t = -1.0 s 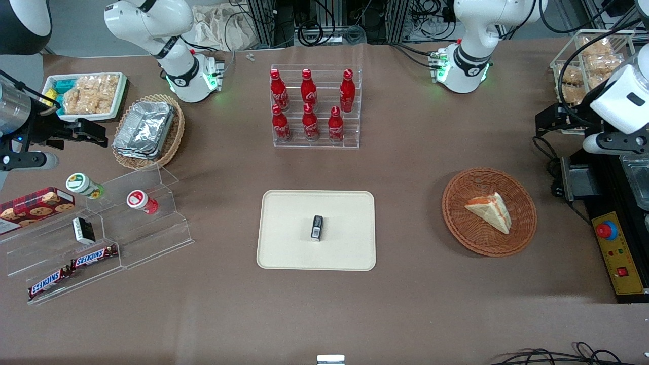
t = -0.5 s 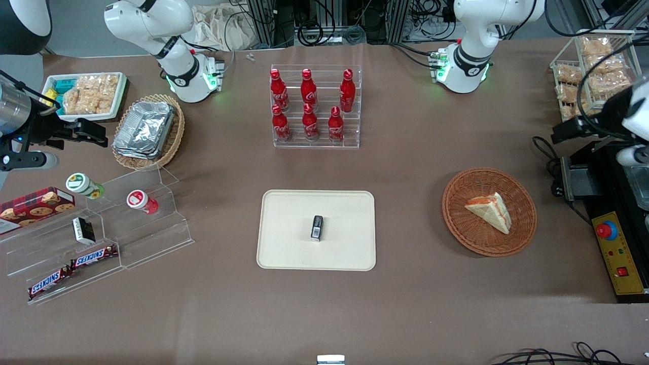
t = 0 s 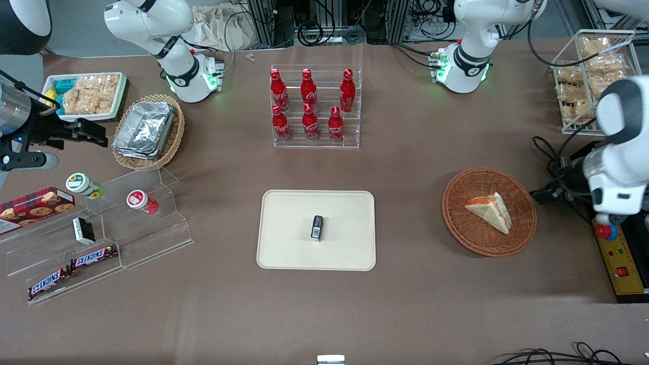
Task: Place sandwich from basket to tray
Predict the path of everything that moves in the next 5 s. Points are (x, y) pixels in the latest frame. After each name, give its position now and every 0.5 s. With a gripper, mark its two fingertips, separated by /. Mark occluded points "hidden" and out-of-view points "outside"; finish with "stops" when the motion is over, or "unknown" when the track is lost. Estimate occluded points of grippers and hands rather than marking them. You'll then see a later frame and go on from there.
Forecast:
triangular sandwich: (491, 211) (491, 211) (491, 211) (497, 214) (478, 198) (406, 206) (374, 216) (363, 220) stops
gripper: (536, 199)/(559, 177) (506, 215)/(518, 191) (492, 218)/(502, 195) (493, 214)/(497, 205) (475, 191)/(481, 187) (391, 193)/(398, 192) (365, 210)/(371, 210) (358, 218)/(373, 218) (358, 229)/(387, 222) (405, 214)/(438, 206) (488, 175)/(526, 169)

